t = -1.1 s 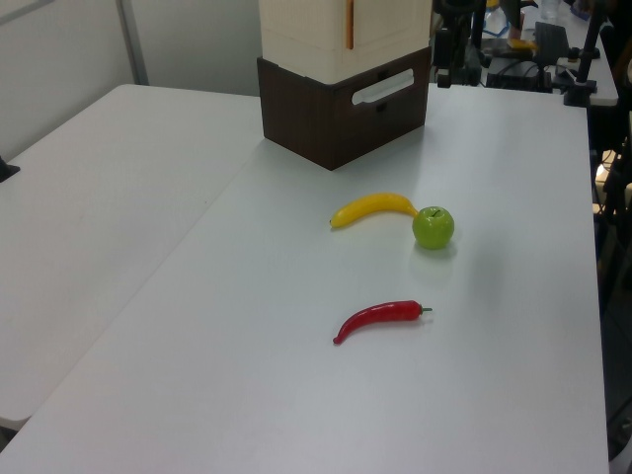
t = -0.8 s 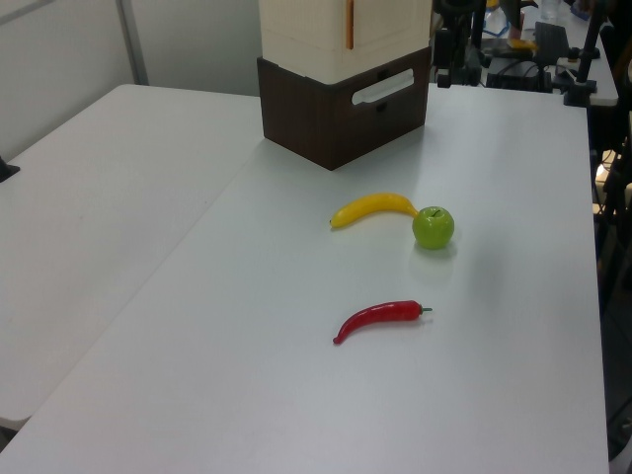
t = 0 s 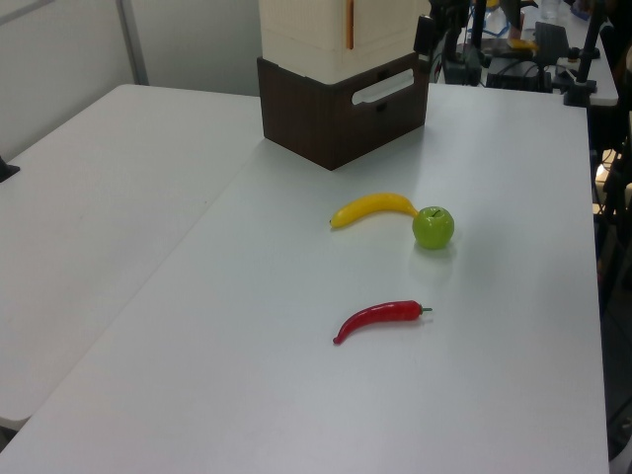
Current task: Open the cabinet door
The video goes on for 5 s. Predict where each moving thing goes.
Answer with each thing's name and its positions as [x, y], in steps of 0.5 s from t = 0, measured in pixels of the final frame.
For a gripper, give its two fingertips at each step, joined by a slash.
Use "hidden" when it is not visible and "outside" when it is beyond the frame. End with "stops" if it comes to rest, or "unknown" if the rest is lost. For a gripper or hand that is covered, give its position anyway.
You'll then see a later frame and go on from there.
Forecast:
gripper: [450, 55]/[426, 72] [426, 26]/[397, 39] [394, 18]/[366, 28] [371, 18]/[345, 28] [363, 22]/[345, 30] [358, 25]/[350, 28] [359, 28]/[355, 30] [376, 26]/[366, 32] outside/[365, 1] outside outside

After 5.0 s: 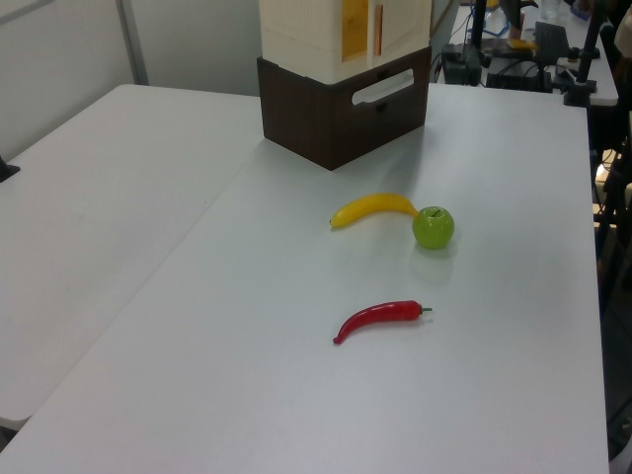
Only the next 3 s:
cream cabinet door with orange handle: [398, 25] [412, 27] [438, 27] [461, 24] [479, 19] stops
gripper: outside outside/[376, 3] outside/[406, 4] outside/[446, 8] outside/[468, 12] [444, 34]/[434, 52] [433, 77]/[421, 97]

